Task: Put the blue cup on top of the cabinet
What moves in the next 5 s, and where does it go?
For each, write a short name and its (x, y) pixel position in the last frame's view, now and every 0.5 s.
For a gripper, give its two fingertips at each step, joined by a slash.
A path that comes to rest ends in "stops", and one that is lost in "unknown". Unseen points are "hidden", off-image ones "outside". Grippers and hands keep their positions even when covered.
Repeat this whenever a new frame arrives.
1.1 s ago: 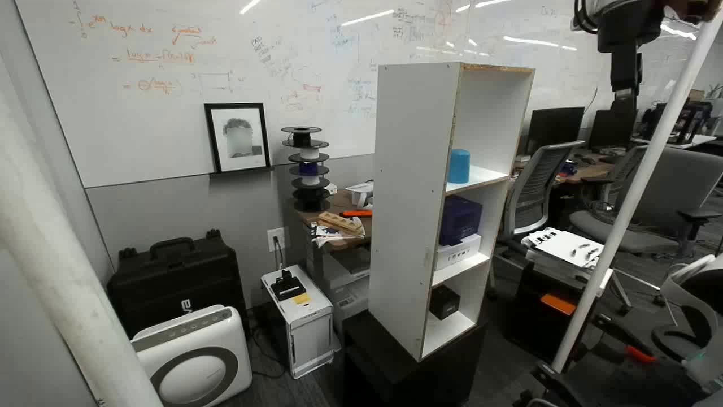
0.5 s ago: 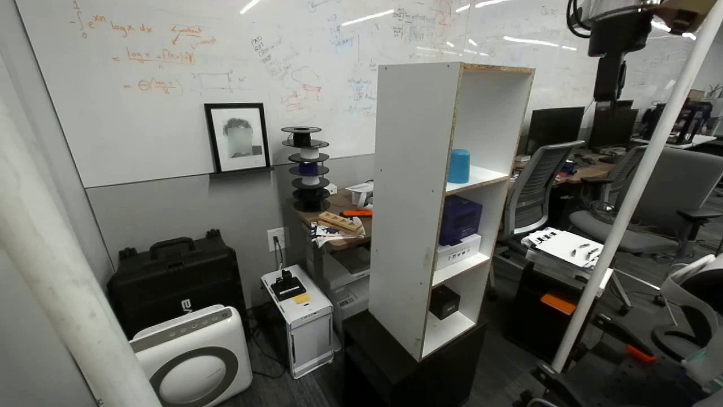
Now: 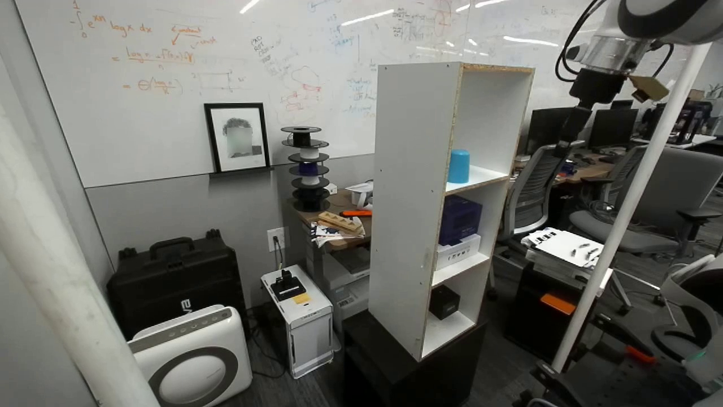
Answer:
blue cup: (459, 166) (459, 166) (459, 166) (459, 166) (454, 164) (469, 174) (500, 192) (532, 199) (554, 138) (594, 46) (568, 1)
gripper: (563, 148)/(558, 158) (512, 172)/(510, 181) (485, 156)/(482, 165) (472, 156)/(465, 163) (456, 165)/(448, 172) (454, 166)/(446, 172) (481, 179)/(473, 184) (531, 202)/(519, 208) (552, 146)/(538, 150) (600, 44)/(581, 44) outside

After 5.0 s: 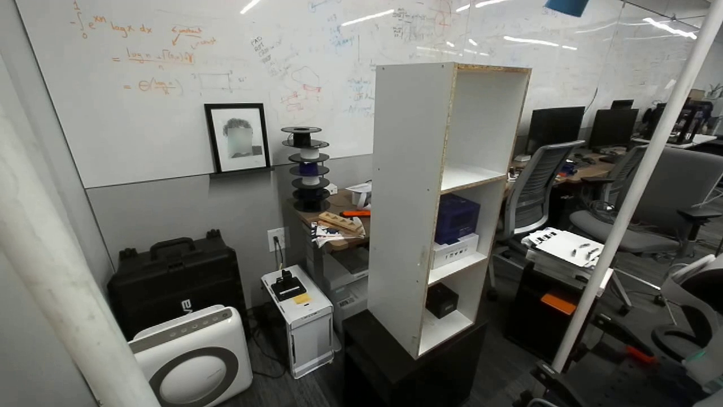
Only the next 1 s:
blue cup: (568, 1) (533, 24) (498, 48)
gripper: outside (514, 34)/(496, 28) (505, 53)/(484, 45)

